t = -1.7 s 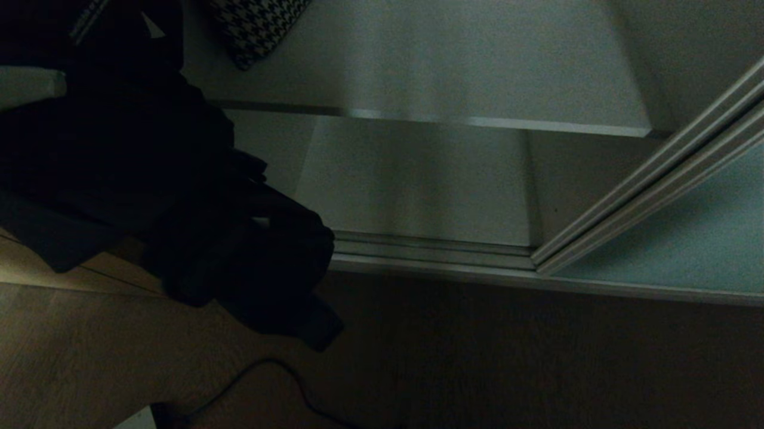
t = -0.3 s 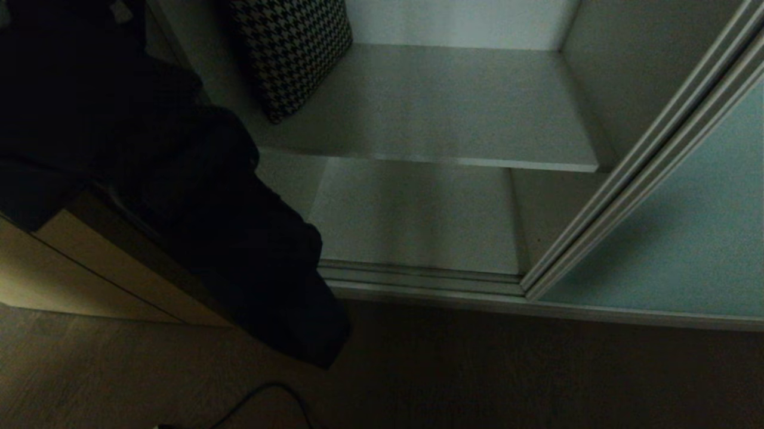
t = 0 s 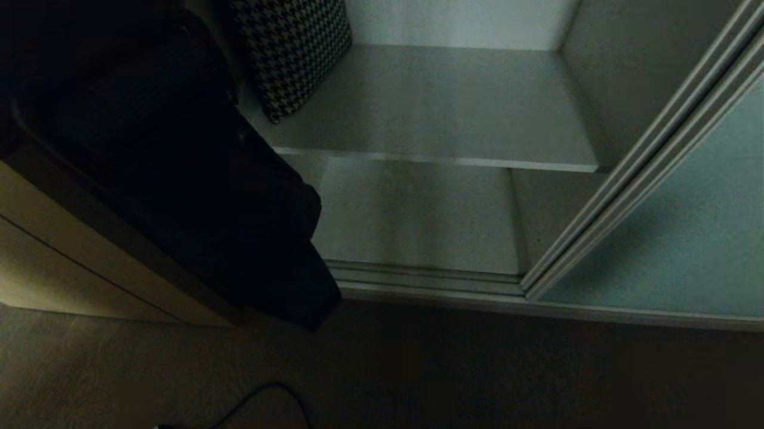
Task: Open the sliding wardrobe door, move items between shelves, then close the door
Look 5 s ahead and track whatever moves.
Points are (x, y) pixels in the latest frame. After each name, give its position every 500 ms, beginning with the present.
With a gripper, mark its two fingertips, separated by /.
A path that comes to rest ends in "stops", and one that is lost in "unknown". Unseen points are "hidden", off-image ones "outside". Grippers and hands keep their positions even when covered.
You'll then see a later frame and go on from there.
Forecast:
black shoulder bag: (155, 149) (228, 121) (321, 104) (386, 96) (419, 90) (429, 89) (435, 89) (410, 82) (400, 79) (400, 91) (402, 98)
robot's left gripper: outside outside outside outside outside outside outside outside outside outside (351, 15)/(372, 14)

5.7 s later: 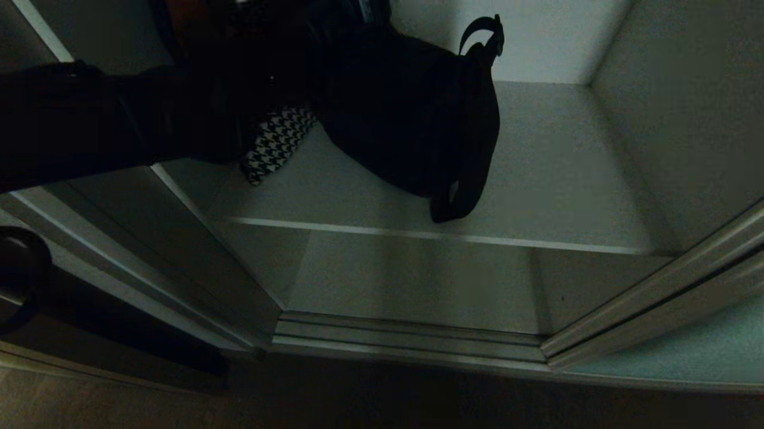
black shoulder bag: (402, 105) (401, 107) (400, 110) (400, 110) (400, 110) (400, 110) (400, 110) (400, 109) (398, 105) (398, 87) (398, 66)
robot's left gripper: outside outside (338, 49)/(405, 39) outside (292, 67)/(370, 62) (287, 122)/(362, 121) (319, 145)/(387, 145) (359, 136)/(421, 131) (382, 138)/(402, 136) (395, 100)/(396, 100) (392, 52)/(393, 52)

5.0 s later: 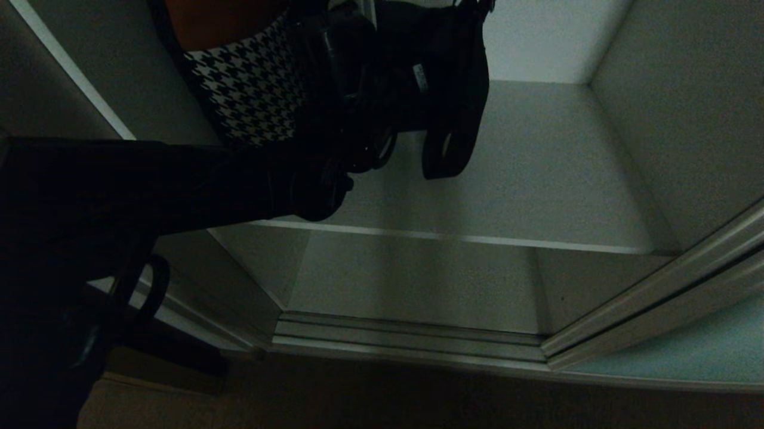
black shoulder bag: (398, 66) (398, 84) (399, 88) (402, 89) (401, 94) (398, 99) (396, 101) (395, 103) (395, 104) (395, 105) (395, 97)
robot's left gripper: (392, 52)/(393, 52) (396, 90)/(397, 89) (386, 106)/(396, 105) (369, 95)/(413, 89) (356, 118)/(413, 119) (346, 139)/(409, 144) (340, 149)/(386, 154) (342, 168)/(343, 168) (321, 174)/(323, 174) (272, 201)/(273, 201) (239, 186)/(241, 186)

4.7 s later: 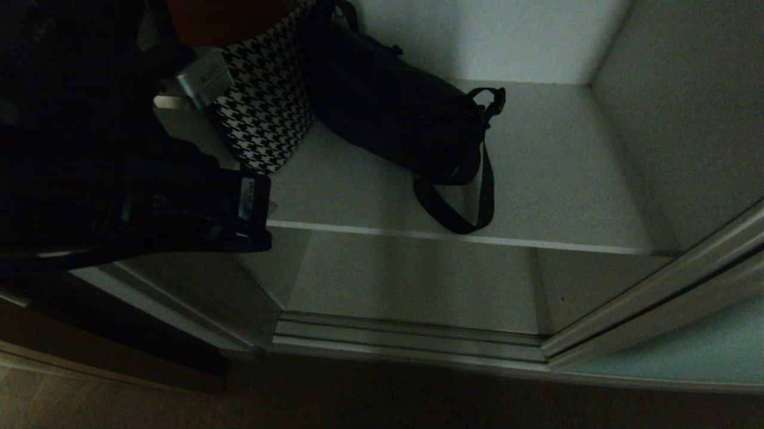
black shoulder bag: (395, 105) (394, 93) (393, 80) (392, 70) stops
robot's left gripper: (259, 196)/(260, 197) (231, 178)/(232, 178) (216, 168)/(217, 168) (146, 153)/(148, 153) outside outside outside outside stops

